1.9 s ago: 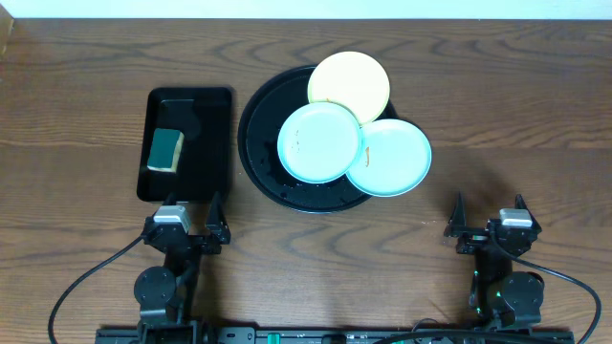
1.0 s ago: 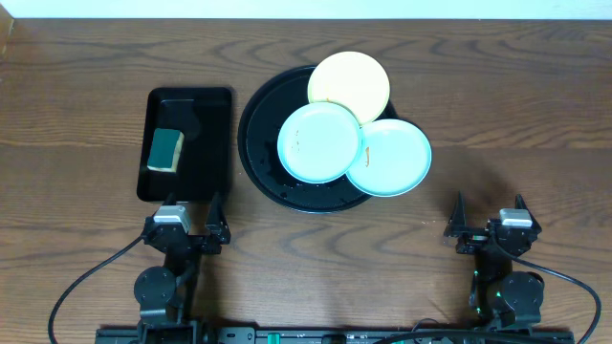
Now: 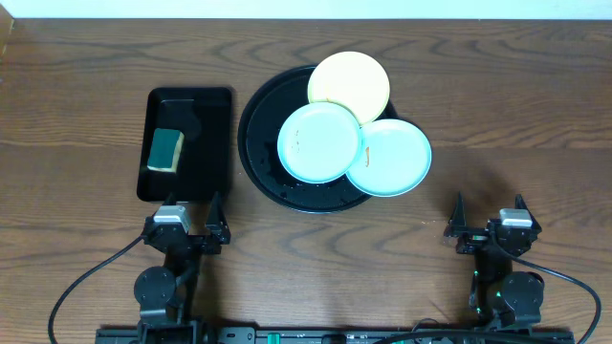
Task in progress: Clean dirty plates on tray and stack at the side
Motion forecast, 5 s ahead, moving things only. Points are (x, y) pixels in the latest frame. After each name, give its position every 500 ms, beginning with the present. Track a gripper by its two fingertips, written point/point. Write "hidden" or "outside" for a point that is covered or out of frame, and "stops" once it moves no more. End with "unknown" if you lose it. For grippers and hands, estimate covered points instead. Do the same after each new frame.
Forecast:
green and yellow sponge: (165, 150) (165, 150) (165, 150) (165, 150) (165, 150) (165, 150) (165, 150) (166, 150) (168, 151) (183, 147) (206, 140)
robot's left gripper: (178, 195)/(219, 195) (178, 195)/(219, 195) (178, 195)/(219, 195) (166, 186)/(212, 188) (156, 119)/(205, 119) (165, 138)/(198, 134) (165, 152)/(182, 149) (164, 151)/(182, 148) (173, 154)/(176, 154) (194, 145)/(196, 144) (192, 132)/(197, 131)

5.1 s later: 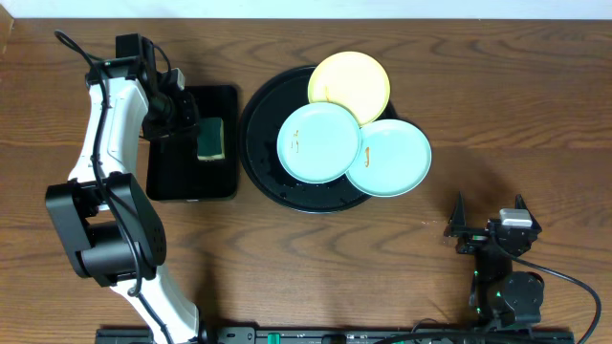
green and yellow sponge: (210, 139) (210, 139) (210, 139) (210, 139) (210, 139) (202, 134) (198, 140) (198, 147) (202, 150) stops
robot's left gripper: (189, 134)/(201, 130) (191, 141)/(229, 131) (192, 135)/(224, 130) (195, 145)/(226, 140) (202, 147)/(222, 144) (202, 141)/(204, 140) (196, 149)/(199, 149) (198, 156)/(201, 156) (203, 158)/(206, 158) stops
robot's right gripper: (459, 193)/(514, 197) (459, 193)/(514, 197) (459, 193)/(514, 197) (459, 193)/(514, 197) (459, 193)/(514, 197) (459, 193)/(514, 197) (459, 193)/(514, 197) (459, 193)/(514, 197) (456, 193)/(509, 196) (454, 184)/(509, 182) (414, 137)/(460, 136)

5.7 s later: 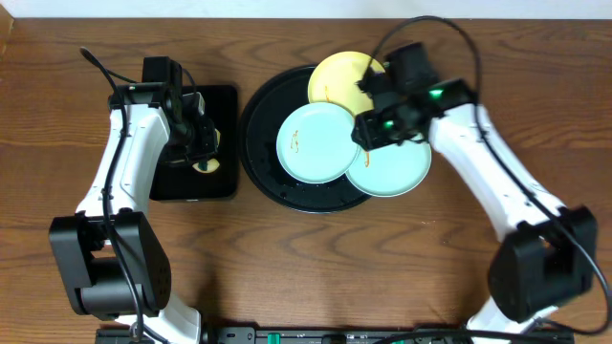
green and yellow sponge: (207, 150) (207, 150) (207, 150) (207, 150) (207, 150) (207, 150) (207, 150) (207, 145) (216, 125) (260, 123) (277, 128)
robot's left gripper: (207, 157)/(209, 157) (207, 157)/(209, 156) (207, 157)/(209, 156) (207, 157)/(209, 156) (207, 157)/(209, 156) (207, 157)/(209, 156) (207, 157)/(209, 156) (207, 152)/(209, 151) (212, 131)/(215, 131) (260, 125)/(263, 125) (280, 141)/(282, 141)
robot's right gripper: (353, 136)/(369, 132) (355, 131)/(367, 128) (356, 130)/(367, 128) (355, 131)/(365, 128) (353, 136)/(363, 134) (351, 139)/(353, 139) (349, 140)/(354, 139) (349, 133)/(349, 133) (363, 120)/(363, 120) (360, 138)/(360, 138) (357, 131)/(357, 131)

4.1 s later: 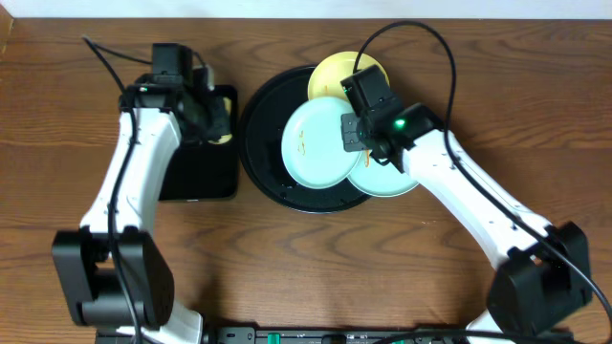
green and yellow sponge: (219, 120) (270, 124) (278, 129) (286, 132) (295, 140) (297, 142) (301, 143) (300, 147) (297, 150) (299, 160) (299, 160)
light blue plate: (322, 142) (323, 151) (320, 152) (320, 151) (322, 152) (321, 151) (320, 152) stops
robot's left gripper: (220, 126)/(223, 125) (267, 133)/(270, 133) (280, 138)/(283, 138) (283, 139)/(286, 139) (294, 151)/(296, 151) (294, 148)/(297, 148) (298, 149)/(301, 149) (297, 147)/(299, 147) (294, 157)/(296, 157) (295, 166)/(297, 166) (295, 165)/(297, 165)
robot's right gripper: (362, 128)/(362, 128) (361, 139)/(361, 139) (357, 129)/(357, 129) (358, 138)/(358, 138) (361, 140)/(361, 140) (361, 144)/(361, 144) (359, 142)/(359, 142) stops

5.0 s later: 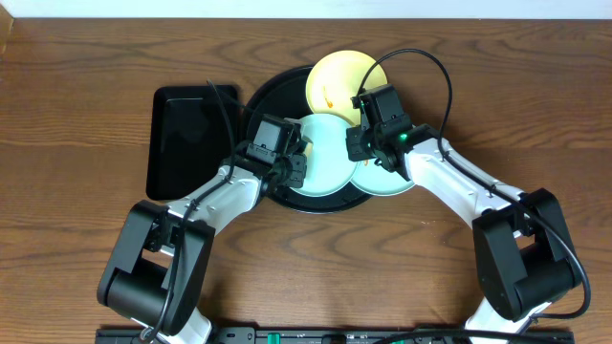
green and yellow sponge: (299, 160) (300, 156) (300, 153) (298, 150) (299, 145) (299, 141) (297, 134) (293, 120) (291, 121) (293, 124) (295, 130)
robot's left gripper: (295, 165)/(297, 165) (296, 158)/(298, 159) (296, 158)/(298, 158) (294, 154)/(296, 154) (295, 151)/(298, 151) (295, 143)/(297, 144) (297, 138)/(299, 138) (290, 118)/(293, 118) (287, 121)/(290, 121) (291, 122)/(293, 123) (291, 133)/(293, 133)

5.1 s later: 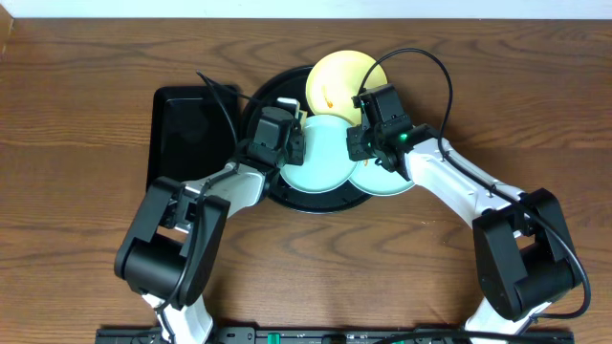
green and yellow sponge: (295, 132) (281, 127) (252, 137) (213, 156) (190, 167) stops
light blue plate: (318, 154) (318, 153) (311, 141) (299, 122) (292, 111) hidden hidden hidden hidden hidden hidden
robot's left gripper: (291, 134)/(293, 134) (281, 128)/(284, 128) (210, 150)/(212, 150) (190, 175)/(192, 174) (191, 175)/(193, 174) stops
robot's right gripper: (357, 138)/(357, 138) (357, 138)/(357, 138) (357, 108)/(357, 108) (313, 82)/(313, 82) (318, 93)/(318, 93) (381, 77)/(381, 77) (470, 89)/(470, 89) (452, 113)/(471, 115) (344, 143)/(363, 133) (320, 165)/(331, 158) (335, 168)/(341, 165)

